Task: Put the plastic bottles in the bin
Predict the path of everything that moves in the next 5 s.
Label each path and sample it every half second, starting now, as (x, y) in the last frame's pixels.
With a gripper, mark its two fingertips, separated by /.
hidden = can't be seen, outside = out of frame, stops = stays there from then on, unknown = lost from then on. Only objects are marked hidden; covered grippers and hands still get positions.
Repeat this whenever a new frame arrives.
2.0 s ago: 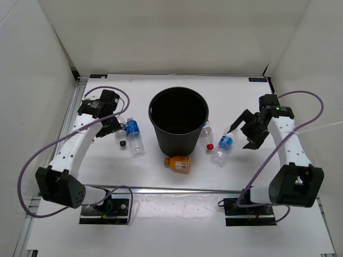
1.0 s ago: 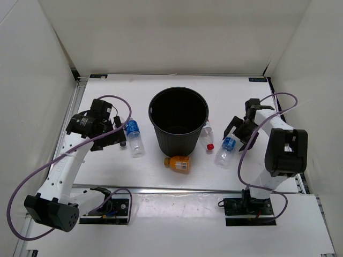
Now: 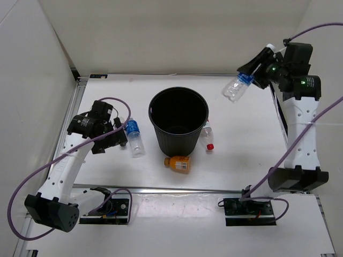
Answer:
clear bottle with blue label: (247, 76) (187, 84) (167, 125) (172, 121) (173, 121) (174, 120) (174, 120) (175, 121) (182, 122) (182, 122) (179, 122)
clear bottle with red label and cap: (206, 133) (206, 133) (206, 133) (206, 133) (206, 133) (218, 123) (222, 71) (190, 83) (184, 116) (169, 128) (165, 121)
robot's left gripper: (105, 151)/(124, 143) (105, 150)/(125, 143) (105, 150)/(125, 144) (105, 151)/(124, 145) (105, 153)/(125, 147) (106, 155)/(125, 148) (107, 154)/(126, 147) (111, 153)/(130, 146) (111, 153)/(130, 147) (112, 156)/(130, 150) (112, 156)/(131, 150)
robot's right gripper: (238, 69)/(246, 77) (170, 80)/(186, 82) (219, 80)/(239, 89) (211, 116)/(226, 123) (197, 126)/(212, 130) (210, 130)/(219, 134) (222, 63)/(230, 68) (184, 79)/(193, 81) (188, 80)/(207, 81) (179, 157)/(196, 144) (178, 182)/(186, 164)

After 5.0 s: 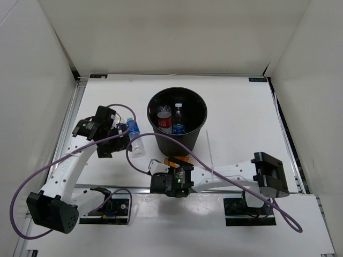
orange juice bottle: (177, 163) (177, 163) (178, 162) (178, 162) (177, 161) hidden hidden (181, 170) (173, 153) hidden (171, 125)
robot's left gripper: (112, 156)/(131, 150) (111, 159)/(129, 153) (109, 160)/(128, 153) (109, 162)/(128, 156) (107, 160)/(126, 153) (99, 143)/(119, 135) (100, 145)/(120, 137) (98, 144)/(118, 136) (93, 143)/(113, 134) (94, 143)/(114, 134) (97, 143)/(116, 134)
robot's right gripper: (178, 183)/(186, 165) (180, 181)/(187, 164) (182, 175)/(189, 161) (178, 173)/(185, 159) (177, 170)/(183, 155) (177, 166)/(184, 152) (181, 169)/(186, 158) (178, 175)/(186, 165) (156, 155)/(169, 145) (169, 104)/(184, 98) (167, 111)/(188, 104)

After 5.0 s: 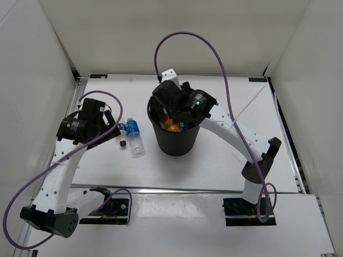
small clear bottle with black cap: (121, 132) (121, 132) (121, 132) (119, 126) (114, 107) (137, 75) (188, 114) (191, 119) (190, 122) stops
clear bottle with blue label: (135, 137) (135, 137) (135, 137) (135, 137) (135, 137) (130, 138) (126, 140) (127, 140) (129, 139) (129, 138) (118, 73)
robot's left gripper: (96, 143)/(116, 134) (105, 140)/(120, 129) (110, 131)/(125, 123) (111, 131)/(123, 125) (108, 124)/(117, 117) (127, 63)/(137, 55) (161, 86)/(178, 81) (104, 117)/(119, 104) (115, 142)/(129, 131) (126, 145)/(135, 138) (120, 80)/(129, 70)
robot's right gripper: (165, 112)/(186, 103) (195, 97)/(219, 93) (194, 112)/(216, 104) (199, 113)/(221, 106) (195, 111)/(218, 105) (210, 105)/(235, 105) (228, 96)/(252, 101) (225, 102)/(249, 106) (220, 105)/(243, 109) (219, 107)/(242, 110) (216, 111)/(239, 114)

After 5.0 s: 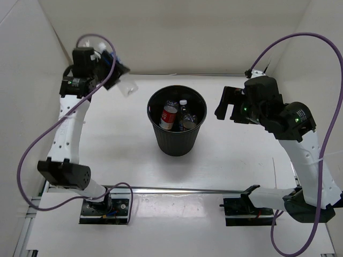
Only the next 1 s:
clear bottle with blue label: (117, 72) (162, 88) (180, 105)
robot's left gripper: (120, 79)/(129, 70) (166, 88)/(178, 83) (161, 85)/(179, 81)
robot's right gripper: (216, 111)/(239, 114) (213, 111)/(235, 115) (213, 117)/(235, 121)

